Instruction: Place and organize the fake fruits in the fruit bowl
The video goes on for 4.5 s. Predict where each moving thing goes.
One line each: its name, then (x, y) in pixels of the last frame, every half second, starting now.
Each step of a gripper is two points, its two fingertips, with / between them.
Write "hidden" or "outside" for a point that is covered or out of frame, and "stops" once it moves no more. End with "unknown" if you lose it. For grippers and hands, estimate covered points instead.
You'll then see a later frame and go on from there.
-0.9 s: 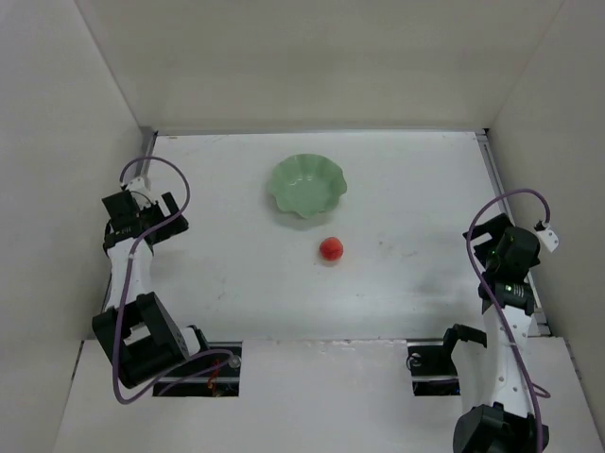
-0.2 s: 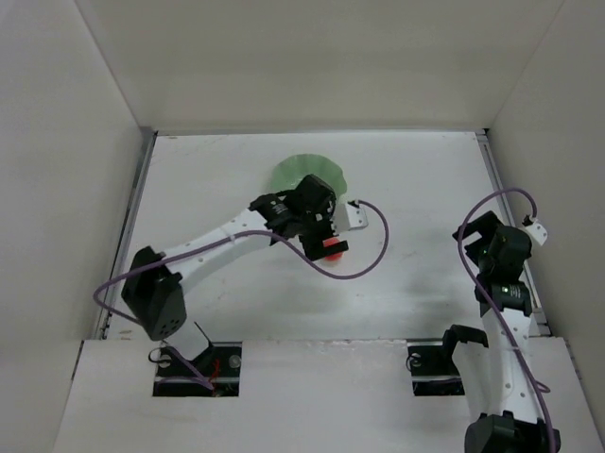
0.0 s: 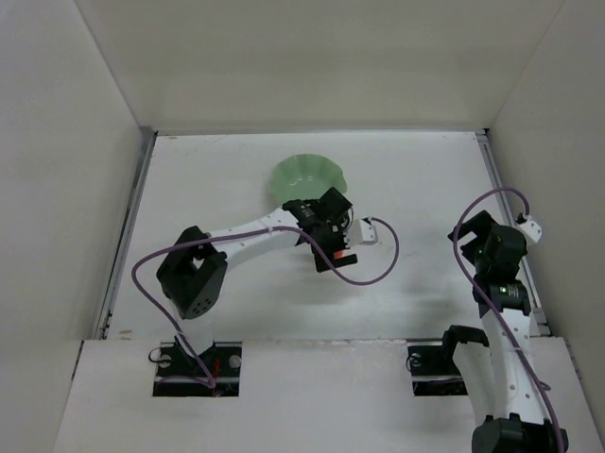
red-orange fake peach: (333, 250) hidden (345, 227) (328, 191) (310, 167) (314, 181) (320, 189) stops
robot's left gripper: (327, 238)/(332, 267) (333, 245)/(336, 260) (338, 233)/(343, 252) (335, 189)/(345, 206) (296, 157)/(309, 170) (287, 161)/(309, 179) (232, 141)/(262, 155) (200, 163)/(233, 169) (143, 211)/(174, 197) (149, 212)/(177, 196)
robot's right gripper: (458, 226)/(483, 249) (459, 226)/(484, 249) (459, 226)/(484, 249) (456, 227)/(482, 249) (452, 229)/(479, 250) (453, 230)/(480, 251) (446, 233)/(474, 253) (436, 235)/(465, 253) stops

